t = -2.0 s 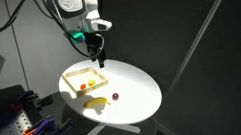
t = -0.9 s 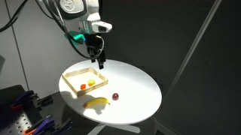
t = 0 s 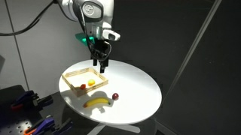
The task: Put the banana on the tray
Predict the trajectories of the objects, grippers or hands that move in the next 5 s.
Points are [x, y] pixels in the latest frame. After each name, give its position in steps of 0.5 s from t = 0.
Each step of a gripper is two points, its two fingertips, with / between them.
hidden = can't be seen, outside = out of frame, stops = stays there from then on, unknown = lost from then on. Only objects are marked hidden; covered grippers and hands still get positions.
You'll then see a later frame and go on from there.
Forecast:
gripper: [101, 73]/[95, 66] [102, 80]/[96, 73] [104, 84]/[98, 77] [104, 89]/[98, 82] [104, 90]/[98, 82] [104, 90]/[98, 83] [105, 93]/[99, 86] [105, 97]/[99, 89] [103, 99]/[98, 91] [103, 101]/[99, 93] [103, 103]/[99, 96]

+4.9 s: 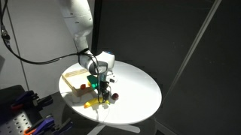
yellow banana: [97, 101] [97, 102] [97, 102] [98, 100] [98, 97] [95, 91] [91, 87] [88, 86] [87, 85] stops
gripper: [103, 103]/[99, 95] [104, 105]/[99, 97] [103, 105]/[100, 100] [102, 104]/[100, 100] [103, 98]/[101, 95] [100, 92]/[98, 89] [94, 88]/[91, 86] [91, 86]/[88, 84] stops

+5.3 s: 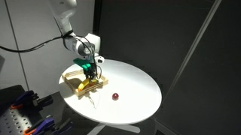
yellow banana: [87, 82] [84, 79] [81, 77] [79, 76] [79, 77] [80, 78] stops
gripper: [90, 83]/[87, 81] [88, 79]/[85, 77] [84, 77]/[81, 75] [82, 77]/[78, 75] [82, 76]/[79, 75] [84, 76]/[81, 74] [86, 76]/[81, 73] [87, 75]/[80, 71] [85, 72]/[78, 68] [85, 71]/[78, 66] [86, 69]/[78, 65]

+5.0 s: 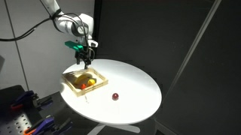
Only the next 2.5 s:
gripper: [86, 69]/[78, 65] [88, 66]/[81, 61] [90, 60]/[83, 56] [88, 55]/[81, 51] [85, 52]/[77, 47] [83, 50]/[74, 46]

